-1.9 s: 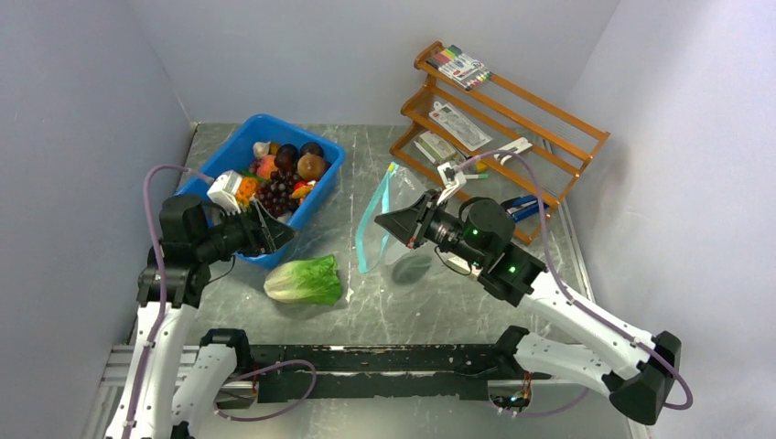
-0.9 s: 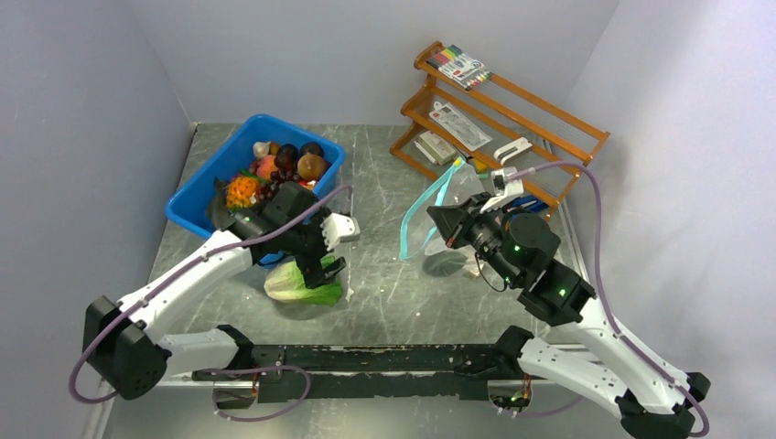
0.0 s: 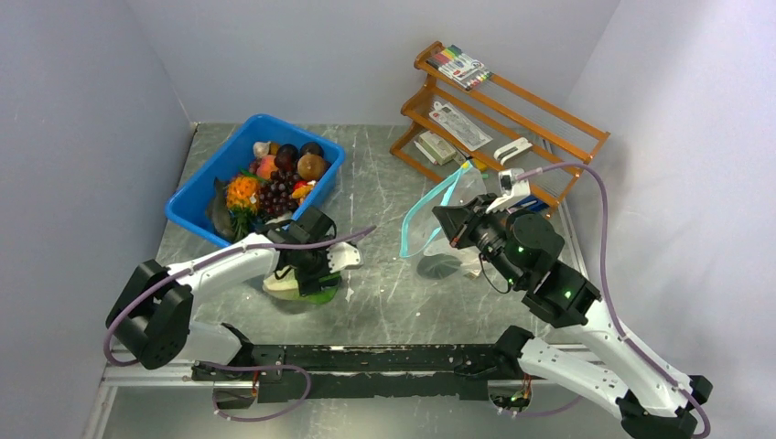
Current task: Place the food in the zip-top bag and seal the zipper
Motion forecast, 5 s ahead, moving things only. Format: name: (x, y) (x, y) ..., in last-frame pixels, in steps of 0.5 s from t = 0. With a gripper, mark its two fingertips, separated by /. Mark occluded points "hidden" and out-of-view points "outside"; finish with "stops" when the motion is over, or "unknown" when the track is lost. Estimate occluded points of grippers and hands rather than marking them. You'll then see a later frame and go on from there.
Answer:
green lettuce head: (302, 280) (315, 269) (322, 248) (316, 218) (320, 218) (328, 226) (335, 234) (333, 237) (323, 233) (330, 235) (340, 243)
clear zip-top bag with teal zipper: (439, 212) (432, 219) (417, 225) (391, 232) (372, 244) (355, 257) (347, 260) (346, 252) (345, 247) (355, 240) (353, 239)
robot's left gripper: (314, 265)/(318, 291) (325, 260)/(328, 272) (333, 235)/(338, 243) (313, 202)/(318, 208) (290, 205)/(293, 208) (324, 222)/(327, 225) (326, 229)/(329, 232) (330, 234)/(334, 239) (316, 231)/(319, 236) (323, 236)/(333, 251) (324, 231)/(338, 261)
robot's right gripper: (435, 206)/(437, 206) (432, 211)/(433, 210) (419, 219)/(420, 218) (394, 225)/(395, 225) (347, 244)/(348, 244) (359, 262)/(360, 262) (365, 250)/(365, 250) (355, 239)/(356, 239) (345, 225)/(345, 226) (349, 224)/(349, 224) (354, 221)/(354, 221)

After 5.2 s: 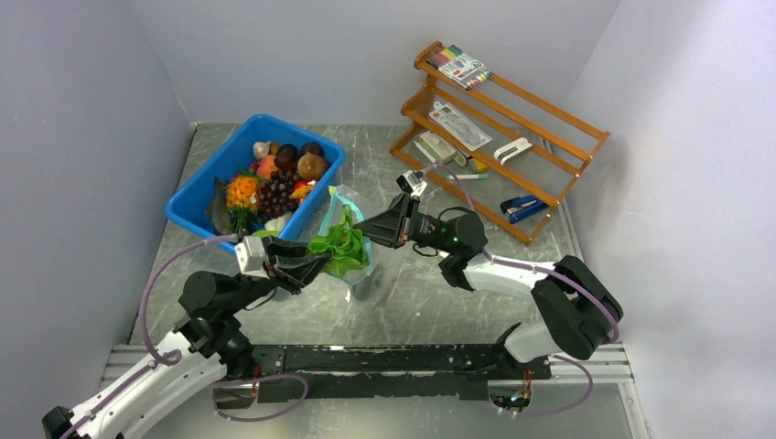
green lettuce head: (342, 246) (343, 244) (344, 242) (346, 240) (347, 238) (348, 236) (350, 235) stops
clear zip-top bag with teal zipper: (349, 240) (352, 239) (354, 240) (356, 241) (358, 241) (360, 242) (362, 242) (364, 242) (366, 242) stops
robot's left gripper: (333, 244)/(336, 250) (325, 252)/(325, 255) (332, 241)/(334, 244) (345, 239)/(349, 246) (305, 220)/(326, 242) (301, 239)/(314, 238) (306, 250)/(314, 247) (330, 248)/(338, 245) (338, 248)/(341, 248) (344, 235)/(345, 235) (332, 217)/(333, 217)
robot's right gripper: (353, 226)/(352, 226) (342, 230)/(341, 230) (336, 237)/(335, 238) (325, 245)/(325, 245) (345, 227)/(344, 228) (354, 222)/(353, 223) (360, 216)/(359, 217) (362, 216)/(361, 217) (361, 218)/(360, 218) (359, 205)/(359, 205) (371, 206)/(372, 206)

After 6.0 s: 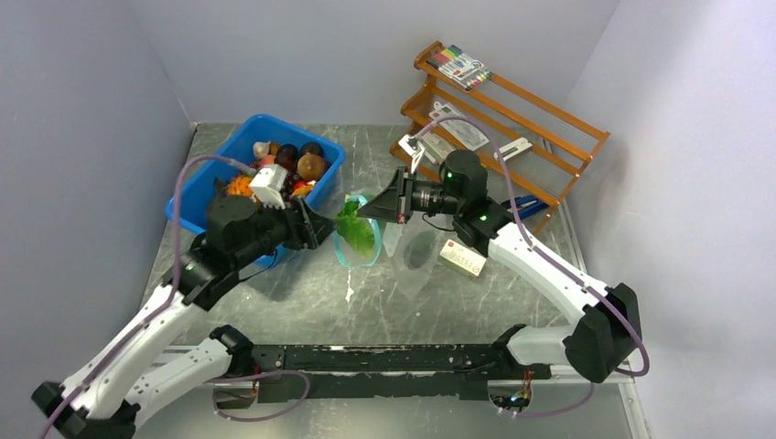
green lettuce head: (355, 229) (355, 231) (354, 232) (354, 234) (353, 235) (353, 237) (352, 238) (352, 240) stops
clear zip-top bag with teal zipper: (375, 241) (373, 241) (371, 241) (369, 241) (367, 241) (365, 241) (363, 241) (361, 241) stops
robot's left gripper: (317, 219)/(337, 222) (334, 231)/(353, 233) (315, 231)/(324, 231) (336, 251)/(338, 251) (348, 230)/(349, 230) (346, 242)/(348, 242) (315, 243)/(329, 241) (323, 266)/(338, 260) (333, 240)/(334, 239) (343, 229)/(345, 229) (334, 225)/(340, 224)
robot's right gripper: (357, 212)/(357, 212) (328, 237)/(329, 237) (346, 223)/(347, 222) (349, 230)/(350, 229) (326, 240)/(327, 239) (324, 234)/(325, 233) (350, 221)/(350, 220) (345, 219)/(346, 218) (354, 223)/(356, 221) (363, 205)/(364, 205) (367, 175)/(368, 175)

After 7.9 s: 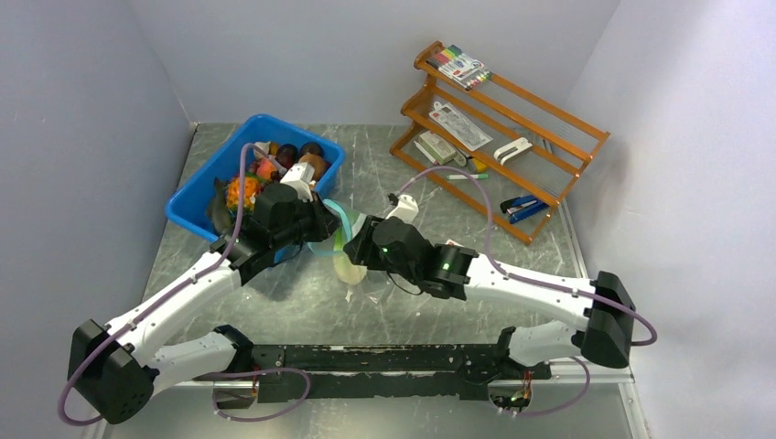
green lettuce head: (348, 253) (349, 253) (349, 252) (350, 251) (352, 251) (355, 249) (359, 248) (363, 247) (366, 246) (370, 245) (373, 244)
clear zip-top bag with teal zipper: (343, 241) (346, 241) (349, 241) (352, 240) (356, 241) (359, 242) (363, 244) (367, 245) (371, 247) (375, 248) (379, 250)
robot's left gripper: (339, 221)/(341, 221) (339, 222)/(340, 222) (310, 213)/(320, 212) (301, 225)/(322, 225) (318, 220)/(339, 219) (319, 228)/(332, 227) (330, 217)/(331, 217) (333, 218)/(335, 218) (332, 219)/(333, 219) (329, 207)/(330, 207) (304, 205)/(324, 206)
robot's right gripper: (345, 246)/(360, 248) (342, 238)/(355, 240) (331, 211)/(332, 211) (391, 237)/(392, 237) (387, 250)/(388, 250) (384, 260)/(385, 259) (372, 232)/(393, 224) (349, 222)/(371, 216) (349, 220)/(350, 220) (361, 216)/(363, 216) (374, 213)/(376, 212)

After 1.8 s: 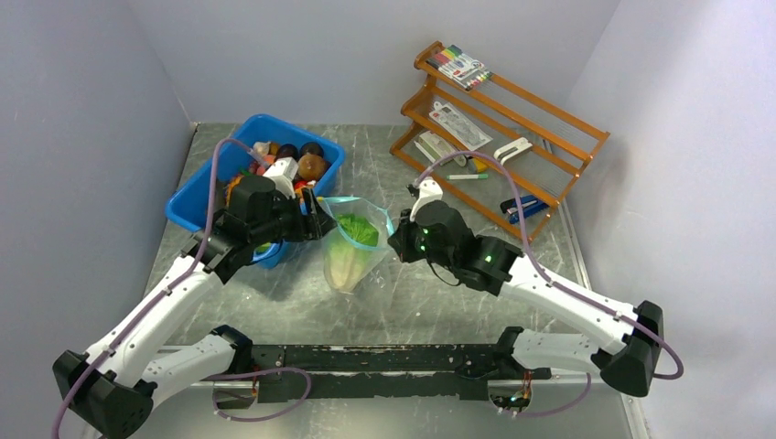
green lettuce head: (350, 251) (354, 250) (358, 249) (361, 248) (365, 246) (368, 245) (372, 244) (370, 252) (368, 260) stops
clear zip-top bag with teal zipper: (354, 240) (358, 242) (362, 243) (366, 245) (370, 246) (374, 248) (378, 249) (377, 257) (375, 266) stops
robot's left gripper: (314, 222)/(334, 222) (316, 225)/(337, 224) (329, 224)/(331, 224) (333, 218)/(335, 219) (333, 218)/(334, 219) (328, 206)/(330, 206) (316, 204)/(330, 205) (282, 210)/(312, 208) (250, 201)/(270, 197) (281, 179)/(295, 179) (292, 184)/(301, 184)
robot's right gripper: (390, 239)/(391, 239) (386, 255)/(388, 254) (378, 259)/(389, 253) (356, 219)/(379, 211) (343, 227)/(355, 225) (355, 208)/(357, 208) (367, 206)/(369, 206) (377, 224)/(379, 223) stops

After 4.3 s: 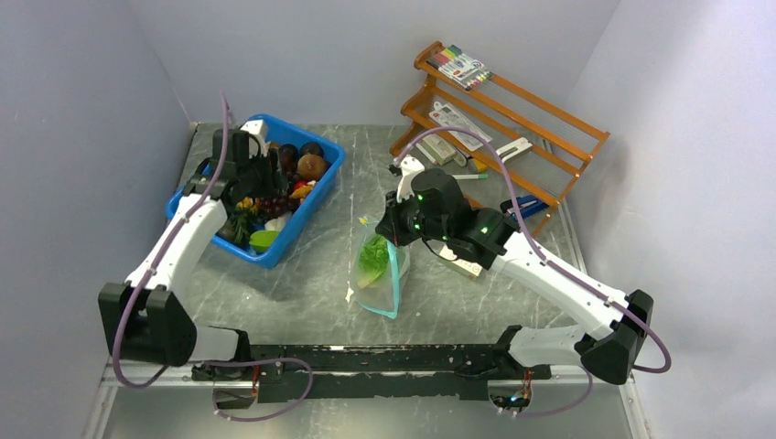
green lettuce head: (372, 261) (369, 261) (367, 263) (366, 263) (366, 261) (366, 257) (365, 260) (366, 253) (368, 239) (368, 233) (365, 229)
clear zip-top bag with teal zipper: (380, 267) (375, 267) (374, 268) (373, 268) (373, 266) (373, 263) (373, 264) (372, 258) (371, 245) (369, 240) (366, 235)
orange toy food piece: (302, 190) (302, 190) (302, 190) (302, 190) (302, 190) (302, 191) (303, 200) (315, 216) (340, 238) (361, 244) (363, 236)
robot's left gripper: (266, 186)/(285, 185) (290, 180)/(302, 181) (294, 187)/(303, 187) (295, 190)/(304, 191) (300, 193)/(305, 194) (296, 191)/(299, 191) (289, 205)/(292, 205) (306, 219)/(308, 220) (326, 244)/(327, 245) (352, 243)/(354, 244) (353, 242)/(356, 243)
robot's right gripper: (377, 228)/(378, 228) (375, 229)/(377, 228) (374, 229)/(376, 229) (374, 229)/(375, 229) (374, 228)/(375, 228) (372, 225)/(373, 224) (371, 228)/(372, 227) (376, 222)/(377, 222) (374, 207)/(375, 207) (363, 204)/(365, 205) (370, 198)/(371, 199)

